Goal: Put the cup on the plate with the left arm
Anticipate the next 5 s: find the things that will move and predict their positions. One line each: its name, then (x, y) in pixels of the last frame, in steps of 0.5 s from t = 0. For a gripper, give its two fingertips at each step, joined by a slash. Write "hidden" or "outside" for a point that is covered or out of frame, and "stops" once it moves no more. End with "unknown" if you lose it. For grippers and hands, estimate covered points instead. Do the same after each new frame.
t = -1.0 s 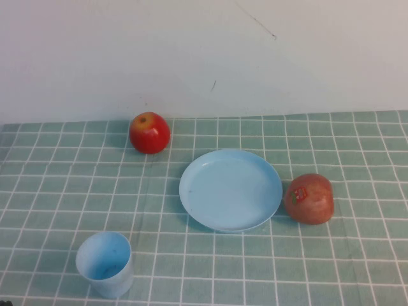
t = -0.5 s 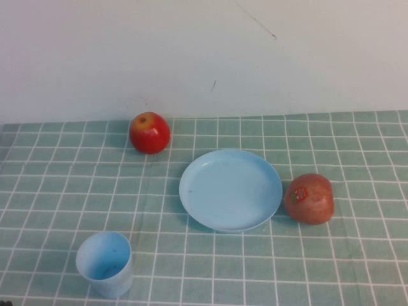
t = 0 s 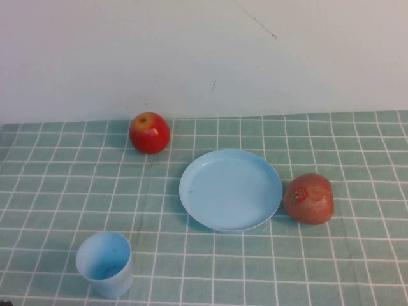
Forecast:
light blue cup: (105, 264) (105, 264) (105, 264) (105, 264) (105, 264) (105, 264) (106, 262) (108, 259) (125, 226) (175, 148) (227, 158)
black robot gripper: outside outside outside outside outside (55, 222)/(54, 239) (65, 232)/(66, 244) (81, 248)/(87, 253) (103, 232)/(111, 232) (154, 149)/(161, 151) (207, 155)/(215, 157)

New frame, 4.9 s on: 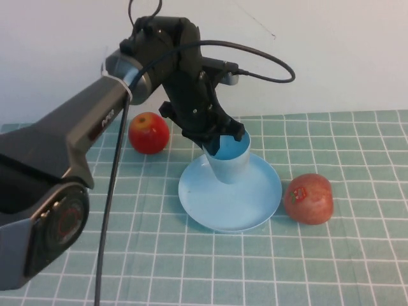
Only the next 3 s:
light blue cup: (227, 155) (229, 170) stops
black robot gripper: (208, 152)/(214, 154) (201, 166)/(219, 170) outside outside (108, 198)/(80, 254) (55, 172)/(39, 223) outside

